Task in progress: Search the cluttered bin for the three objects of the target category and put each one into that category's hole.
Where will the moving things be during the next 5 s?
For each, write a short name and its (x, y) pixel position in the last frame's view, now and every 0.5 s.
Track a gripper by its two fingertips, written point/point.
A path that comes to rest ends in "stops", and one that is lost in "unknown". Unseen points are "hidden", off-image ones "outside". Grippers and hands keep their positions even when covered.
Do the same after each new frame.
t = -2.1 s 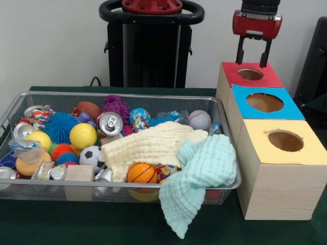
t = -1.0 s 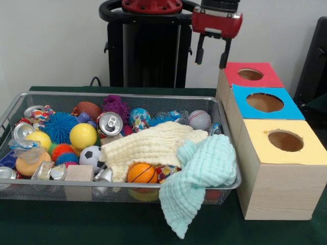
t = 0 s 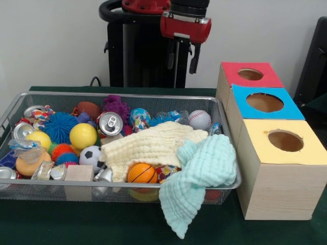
gripper: (187, 71)/(169, 67) (182, 76)/(164, 73) (187, 87)/(169, 85) (191, 104)/(172, 101) (190, 111)/(170, 109) (182, 114)/(161, 112) (172, 119)/(152, 116) (170, 124)/(150, 121) (170, 134)/(150, 132) (168, 143)/(148, 141) (155, 143)/(136, 141)

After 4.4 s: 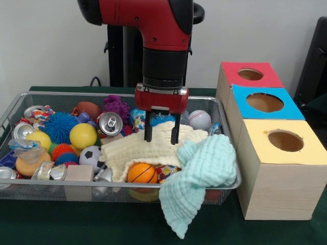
cream cloth: (149, 147) (149, 147) (149, 147) (150, 146) (150, 146) (147, 146) (146, 145) (147, 139) (153, 120) (151, 91) (148, 59)
red and black soda can: (110, 125) (110, 125) (110, 125) (109, 125) (108, 125) (106, 125) (106, 125) (105, 124) (103, 123) (105, 125) (108, 125)
gripper: (169, 141)/(149, 140) (159, 144)/(140, 142) (153, 138)/(134, 136) (164, 136)/(146, 134) (165, 142)/(148, 140) (155, 143)/(142, 141) (145, 141)/(145, 141) (144, 124)/(143, 123) (150, 96)/(149, 96) (150, 67)/(149, 67) (147, 39)/(147, 39)

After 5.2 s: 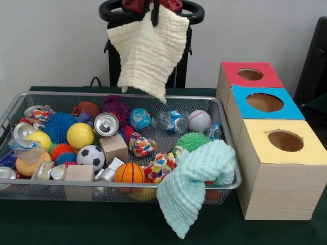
cream cloth: (149, 50) (152, 42) (156, 41) (171, 53) (175, 85) (173, 93) stops
gripper: (148, 20)/(147, 20) (151, 10)/(151, 10) (157, 12)/(157, 12) (174, 31)/(171, 31) (183, 38)/(166, 35) (177, 38)/(161, 35) (156, 39)/(140, 36) (139, 48)/(124, 45) (127, 61)/(111, 58) (113, 77)/(95, 75) (103, 90)/(86, 88)

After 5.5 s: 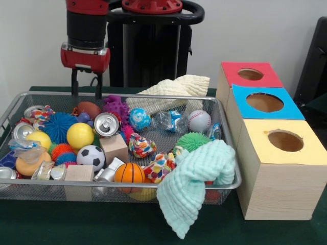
blue spiky ball: (60, 128) (60, 128) (60, 129) (62, 131) (62, 131) (63, 131) (66, 132) (81, 132) (97, 132) (109, 134) (123, 138)
red and black soda can: (108, 125) (108, 125) (108, 125) (108, 125) (107, 125) (106, 125) (108, 125) (131, 126) (154, 131) (167, 133) (172, 132)
purple rubber monster toy: (115, 109) (115, 109) (115, 109) (115, 109) (115, 109) (114, 109) (115, 109) (121, 109) (127, 112) (128, 115) (128, 115)
violet toy brick: (86, 121) (86, 121) (86, 121) (88, 126) (87, 125) (88, 125) (92, 126) (109, 129) (124, 130) (142, 131) (154, 134)
wooden cube: (114, 149) (114, 149) (114, 149) (114, 149) (114, 149) (114, 149) (115, 149) (121, 150) (126, 151) (134, 154) (147, 157)
brown toy football: (89, 111) (89, 111) (89, 111) (89, 111) (89, 111) (88, 111) (90, 111) hidden (94, 119) (96, 119) (98, 120)
gripper: (94, 97)/(77, 95) (79, 107)/(61, 104) (72, 113)/(54, 111) (72, 125)/(55, 124) (67, 132)/(55, 132) (63, 134)/(63, 134) (67, 135)/(67, 135) (87, 137)/(87, 137) (108, 138)/(108, 138) (119, 139)/(119, 139) (130, 141)/(130, 141)

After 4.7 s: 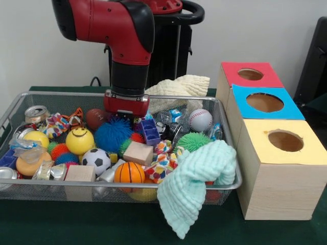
blue spiky ball: (113, 135) (128, 139) (137, 136) (140, 135) (126, 139) stops
yellow smiley ball: (80, 141) (84, 139) (88, 138) (94, 137) (91, 138) stops
red and black soda can: (169, 133) (174, 131) (181, 130) (187, 128) stops
purple rubber monster toy: (128, 115) (128, 115) (134, 113) (132, 107) (102, 122) stops
violet toy brick: (149, 132) (156, 135) (164, 136) (167, 137) (162, 134) stops
wooden cube: (138, 155) (150, 158) stops
brown toy football: (98, 119) (99, 120) (99, 120) (99, 120) (91, 116) stops
gripper: (124, 140)/(124, 140) (139, 142)/(139, 142) (151, 138)/(151, 138) (163, 134)/(148, 132) (157, 123)/(141, 120) (136, 98)/(121, 95) (107, 80)/(92, 76) (104, 84)/(89, 81) (109, 91)/(93, 89) (98, 96)/(83, 94) (89, 103)/(73, 101)

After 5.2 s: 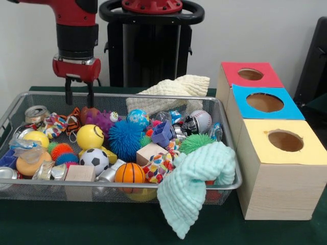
brown toy football: (91, 116) (89, 116) (90, 116) (89, 116) (85, 117) stops
orange tiger-striped fabric item: (73, 121) (73, 121) (72, 124) (71, 121) (68, 119) (64, 119) (63, 119) stops
gripper: (86, 107)/(70, 105) (91, 118)/(75, 116) (94, 121)/(78, 119) (87, 120)/(71, 118) (79, 121)/(63, 119) (74, 122)/(57, 119) (72, 121)/(56, 119) (69, 124)/(53, 122) (68, 131)/(52, 128) (67, 133)/(50, 131) (67, 134)/(55, 132)

